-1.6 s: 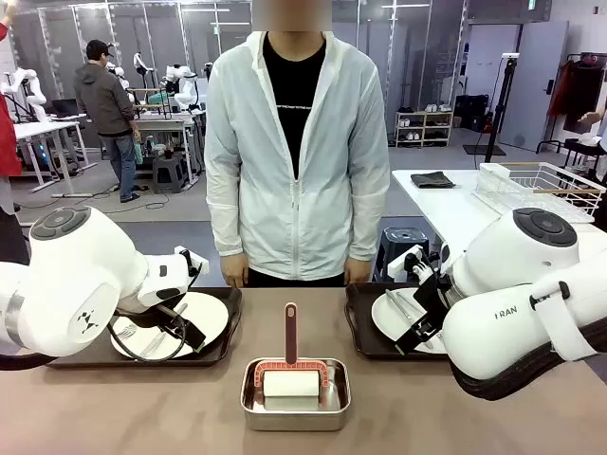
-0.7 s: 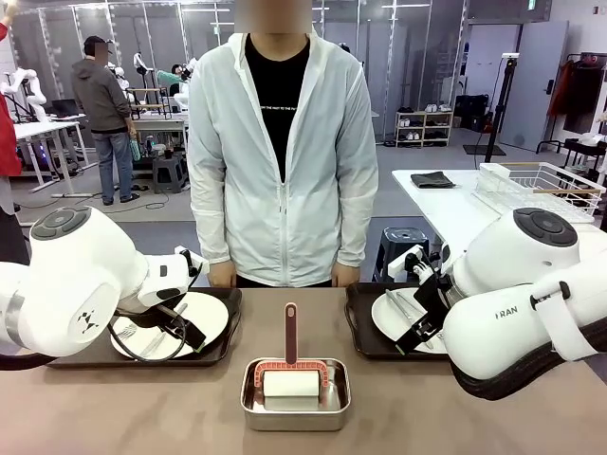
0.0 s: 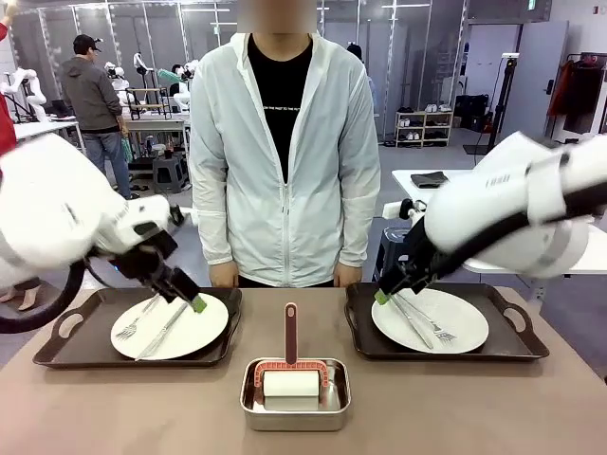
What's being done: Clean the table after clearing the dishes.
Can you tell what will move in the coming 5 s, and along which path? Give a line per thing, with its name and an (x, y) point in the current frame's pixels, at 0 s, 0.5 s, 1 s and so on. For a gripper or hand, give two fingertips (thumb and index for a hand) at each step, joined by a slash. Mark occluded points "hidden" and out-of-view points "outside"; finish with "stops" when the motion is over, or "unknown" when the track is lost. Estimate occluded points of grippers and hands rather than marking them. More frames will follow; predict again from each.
dark brown tray: (145, 327) (145, 327) (145, 327) (145, 327) (145, 327) (145, 327) (155, 321) (209, 291) (294, 260) (378, 230) (447, 205)
white plate: (170, 325) (170, 325) (170, 325) (170, 325) (170, 325) (170, 325) (179, 319) (229, 289) (305, 257) (380, 224) (441, 198)
silver fork: (140, 315) (140, 315) (140, 315) (140, 315) (140, 315) (140, 315) (150, 309) (203, 280) (288, 251) (372, 223) (441, 200)
silver knife: (162, 332) (162, 332) (162, 332) (162, 332) (162, 332) (162, 332) (171, 326) (224, 294) (304, 260) (384, 227) (449, 200)
hand on the left: (236, 285)/(230, 293) (234, 285)/(228, 293) (231, 285)/(226, 293) (225, 285)/(219, 293) (177, 282)/(168, 291) (95, 280)/(81, 290) (103, 300)/(86, 301) (158, 275)/(145, 278) (262, 255)/(251, 261) (365, 235)/(358, 243) (447, 219)/(442, 229)
hand on the right: (336, 284)/(342, 292) (335, 284)/(341, 292) (332, 284)/(339, 292) (327, 284)/(333, 292) (308, 279)/(314, 289) (272, 274)/(278, 287) (242, 290)/(251, 298) (267, 273)/(277, 279) outside outside outside
robot's left gripper: (200, 309)/(175, 297) (152, 233)/(152, 259) (50, 208)/(64, 247) outside/(4, 239) outside outside outside outside outside outside (129, 191)/(134, 195)
robot's right gripper: (413, 290)/(381, 299) (413, 270)/(399, 242) (519, 261)/(526, 218) outside outside stops

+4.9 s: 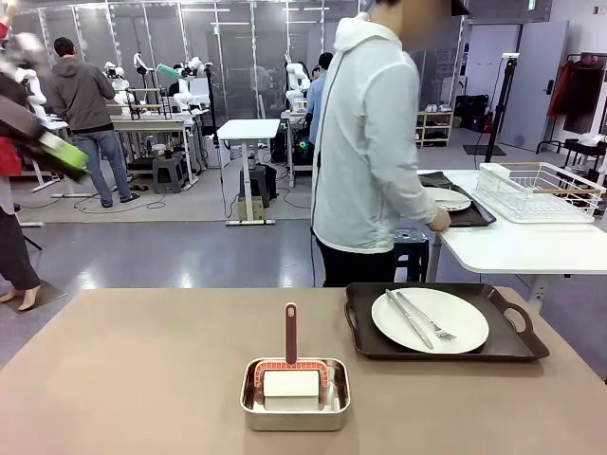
dark brown tray: (446, 205) (451, 205) (455, 205) stops
silver fork: (440, 200) (446, 200) (452, 200) stops
silver knife: (448, 200) (452, 200) (456, 199) (457, 199) (457, 199) (458, 191) (464, 152) (467, 146) (469, 147) (467, 151) (468, 145)
dark gray cloth: (432, 179) (432, 179) (432, 179) (432, 179) (432, 177) (436, 167) (455, 154) (463, 153) (466, 154) (458, 160) (466, 153)
hand on the left: (448, 219)/(443, 229) (442, 219)/(437, 229) (436, 220)/(432, 229) (436, 218)/(429, 227) (452, 196)/(444, 202) (455, 186)/(445, 193) (461, 155)/(456, 163) (461, 148)/(459, 157) (460, 148)/(458, 157) (463, 150)/(460, 158) (458, 146)/(456, 155)
hand on the right: outside outside (420, 177)/(424, 174) (428, 174)/(437, 174) outside outside outside outside outside outside outside
robot's left gripper: (91, 168)/(98, 181) (187, 274)/(197, 256) (189, 281)/(200, 262) (202, 283)/(214, 263) (277, 302)/(288, 282) (278, 302)/(287, 284) (287, 319)/(289, 302) (294, 340)/(295, 325) (297, 344)/(298, 334) (295, 345)/(295, 341) (296, 337)/(296, 334)

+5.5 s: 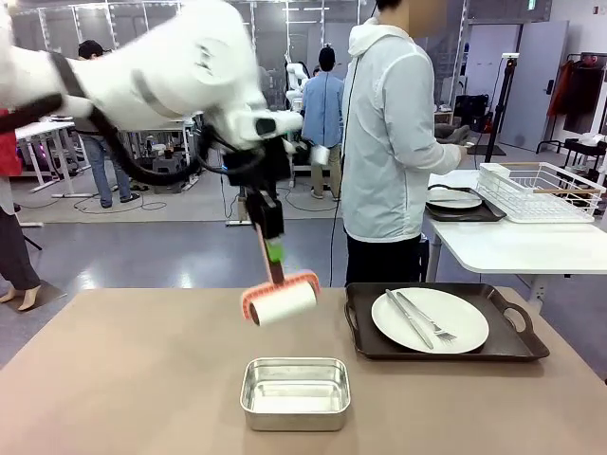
pink lint roller: (278, 283) (229, 290) (231, 302) (230, 305) (226, 316) (222, 327) (198, 330) (174, 333) (85, 335) (79, 321) (77, 294)
silver fork: (453, 200) (453, 200) (453, 200) (457, 192) (467, 172) (477, 153) (470, 150) (463, 147) (462, 157) (459, 146) (460, 152)
silver knife: (470, 141) (496, 149) (497, 164) hidden hidden hidden hidden hidden hidden hidden hidden
dark gray cloth: (450, 136) hidden (432, 155) hidden hidden (439, 152) (450, 151) (462, 150) (454, 164) (458, 149) (458, 156)
hand on the left: (468, 148)/(466, 156) (502, 147)/(499, 156) (500, 162)/(494, 172) (486, 170)/(480, 179) (478, 162)/(474, 172) (470, 155)/(468, 165) (461, 150)/(459, 160) (451, 145)/(450, 155) (458, 153)/(455, 161) (453, 143)/(451, 153) (453, 147)/(451, 157)
robot's left gripper: (272, 253)/(268, 250) (220, 276)/(213, 277) (220, 274)/(213, 275) (216, 283)/(209, 287) (207, 299)/(201, 304) (211, 308)/(205, 313) (200, 313)/(195, 318) (153, 314)/(147, 318) (78, 311)/(71, 314) (69, 297)/(62, 299) (63, 245)/(55, 246)

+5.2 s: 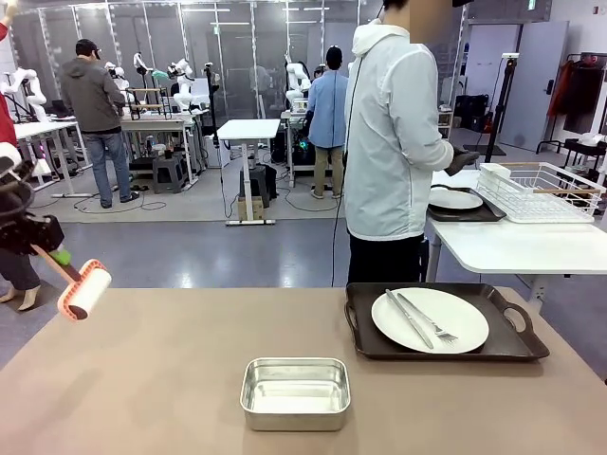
pink lint roller: (77, 282) (85, 285) (129, 286) (212, 306) (265, 337) (286, 350) (289, 358) (287, 364) stops
white plate: (451, 198) (451, 198) (451, 198) (451, 198) (451, 198) (451, 193) (451, 181) (462, 170) (475, 168) (474, 163) (473, 157)
silver fork: (460, 155) (484, 144) (502, 148) (500, 166) hidden hidden hidden hidden hidden hidden hidden
dark gray cloth: (458, 159) (444, 158) (434, 156) hidden hidden hidden hidden (464, 162) (462, 161) (463, 156) (465, 151)
hand on the left: (452, 149)/(451, 158) (484, 144)/(481, 154) (509, 148)/(505, 158) (499, 173)/(495, 182) (473, 198)/(468, 207) (466, 199)/(458, 209) (464, 184)/(457, 194) (466, 167)/(461, 177) (477, 164)/(473, 174) (477, 159)/(474, 168) (477, 153)/(474, 162)
hand on the right: outside outside outside outside outside outside outside (455, 159)/(466, 155) outside outside (449, 144)/(458, 142)
robot's left gripper: (67, 260)/(59, 261) (69, 262)/(62, 263) (125, 258)/(120, 255) (218, 289)/(218, 282) (273, 322)/(274, 314) (297, 329)/(299, 323) (292, 341)/(294, 335) (292, 347)/(295, 338) (293, 343)/(299, 320) (285, 331)/(292, 308) (287, 329)/(293, 307)

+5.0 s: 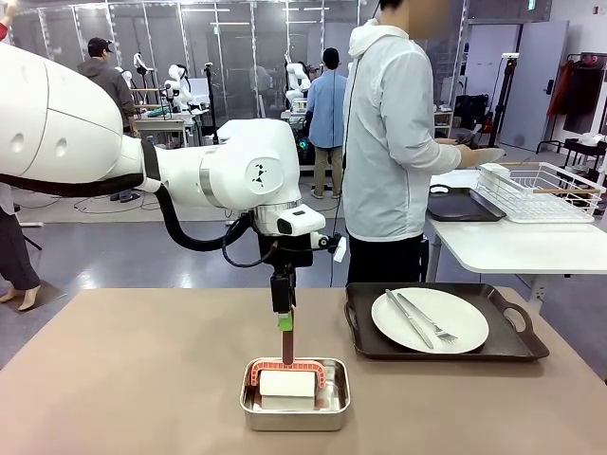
white plate: (473, 157) (511, 136) (541, 132) (557, 155) (569, 170) (575, 174) stops
dark gray cloth: (465, 151) hidden hidden hidden hidden hidden (432, 174) (431, 178) stops
mannequin in red jacket: (6, 161) (6, 161) (6, 161) (6, 161) (6, 162) (6, 166) (7, 168) (13, 168) (18, 167) (22, 166) (25, 166)
hand on the left: (477, 153)/(474, 162) (510, 139)/(504, 148) (539, 134)/(534, 144) (564, 143)/(561, 153) (579, 152)/(577, 163) (579, 161)/(574, 173) (511, 196)/(502, 206) (425, 231)/(415, 239) (409, 237)/(398, 243) (399, 236)/(388, 241) (351, 242)/(341, 249)
hand on the right: (449, 144)/(458, 142) outside outside outside outside outside (424, 168)/(430, 165) (421, 173)/(426, 171) outside outside (384, 234)/(389, 241)
robot's left gripper: (287, 329)/(293, 307) (287, 330)/(293, 307) (288, 328)/(293, 307) (274, 239)/(268, 246) (110, 168)/(120, 204) (0, 220)/(20, 254) stops

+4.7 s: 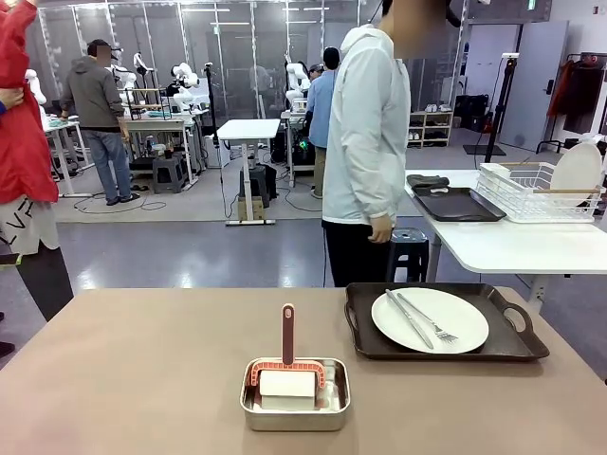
dark brown tray: (441, 322) (441, 322) (441, 322) (438, 320) (423, 309) (408, 299) (370, 250) (387, 217) (419, 204) (446, 197) (456, 204)
white plate: (430, 320) (430, 320) (430, 320) (427, 318) (413, 308) (399, 297) (365, 248) (390, 215) (422, 200) (448, 192) (458, 202)
silver fork: (427, 318) (427, 318) (427, 318) (425, 317) (414, 308) (403, 299) (372, 251) (395, 217) hidden hidden (461, 203)
silver knife: (410, 318) (410, 318) (410, 318) (407, 316) (395, 306) (382, 296) (350, 248) (379, 217) hidden hidden (452, 204)
hand on the left: (389, 236)/(377, 242) (325, 246)/(317, 253) (302, 261)/(297, 268) (287, 273)/(284, 281) (303, 276)/(297, 283) (320, 280)/(310, 286) (298, 243)/(290, 250) (347, 222)/(338, 230) (408, 209)/(399, 218) (454, 198)/(447, 209) outside
hand on the right: outside (384, 234)/(389, 241) (415, 246)/(425, 254) (442, 258)/(456, 265) (450, 267)/(463, 268) (458, 276)/(470, 271) (412, 233)/(421, 227) (400, 199)/(406, 195) outside outside outside
robot's right gripper: outside outside outside outside outside outside outside outside (566, 240)/(568, 204) (420, 267)/(408, 258) (388, 287)/(374, 300)

